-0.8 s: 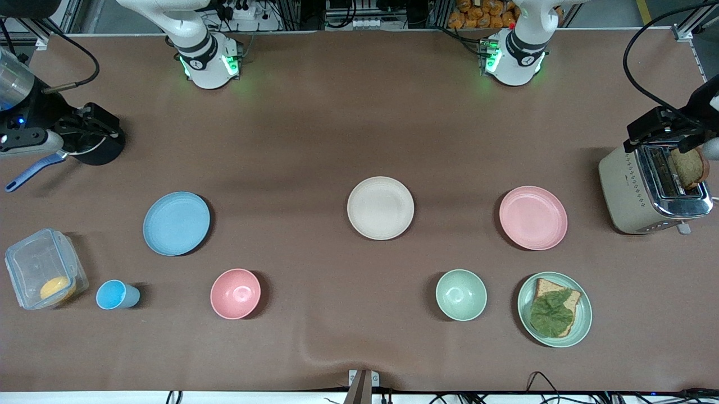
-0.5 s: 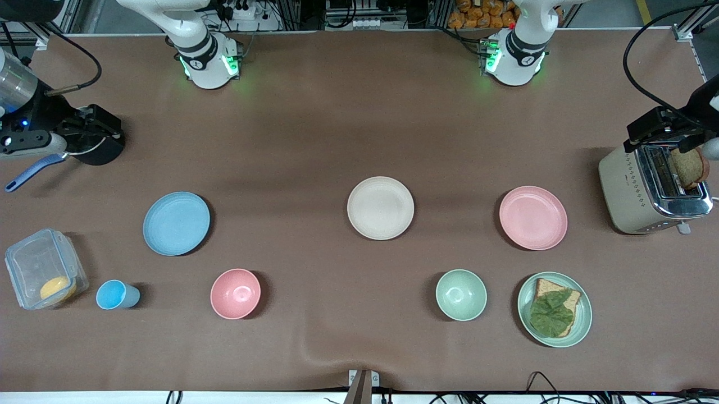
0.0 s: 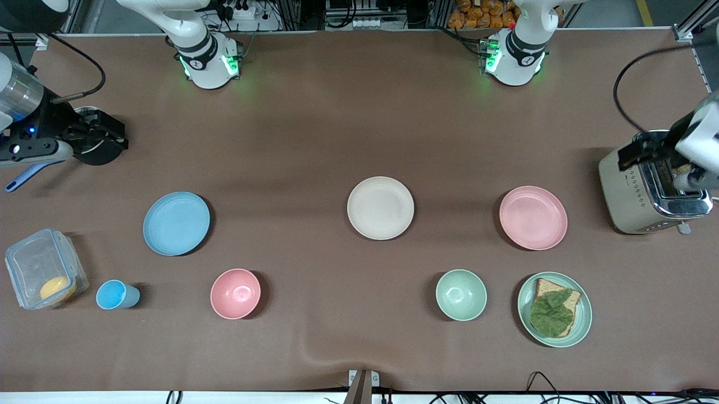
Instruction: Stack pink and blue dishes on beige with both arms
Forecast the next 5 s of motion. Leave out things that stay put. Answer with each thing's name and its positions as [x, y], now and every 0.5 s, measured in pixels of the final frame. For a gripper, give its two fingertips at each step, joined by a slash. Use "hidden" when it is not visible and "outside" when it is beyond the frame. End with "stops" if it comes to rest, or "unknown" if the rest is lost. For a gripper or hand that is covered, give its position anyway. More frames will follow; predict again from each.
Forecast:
pink plate: [532, 218] [532, 218] [532, 218] [532, 218] [531, 224] [512, 234] [455, 221] [388, 205] [384, 200] [382, 204] [380, 206]
blue plate: [176, 223] [176, 223] [176, 223] [176, 223] [177, 223] [180, 220] [183, 212] [176, 210] [187, 203] [221, 197] [252, 191]
robot's left gripper: [622, 169]/[669, 166] [590, 211]/[622, 205] [563, 223]/[591, 217] [561, 225]/[582, 220] [560, 224]/[569, 222] [549, 231]/[551, 231] [487, 204]/[488, 204] [419, 193]/[420, 192] [413, 188]/[414, 188] [411, 190]/[413, 190] [404, 198]/[417, 193]
robot's right gripper: [83, 152]/[126, 146] [82, 165]/[121, 162] [86, 200]/[119, 200] [111, 215]/[139, 214] [139, 211]/[163, 211] [154, 212]/[162, 211] [153, 214]/[154, 214] [139, 212]/[140, 212] [147, 211]/[148, 211] [182, 208]/[184, 208] [216, 197]/[217, 197]

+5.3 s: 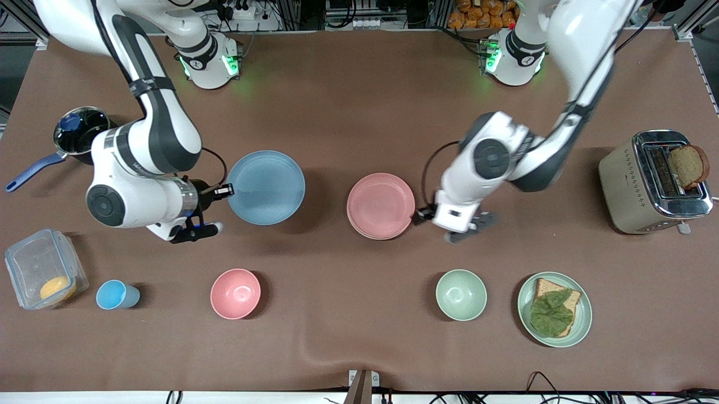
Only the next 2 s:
blue plate: [265, 187] [328, 195] [371, 195] [380, 203] [380, 205]
robot's left gripper: [421, 222]/[447, 209] [553, 225]/[593, 218] [621, 167]/[671, 159] [634, 144]/[683, 135] [639, 143]/[688, 133]
robot's right gripper: [230, 192]/[231, 191] [289, 192]/[291, 192] [348, 187]/[349, 187] [337, 195]/[347, 196] [241, 221]/[271, 217]

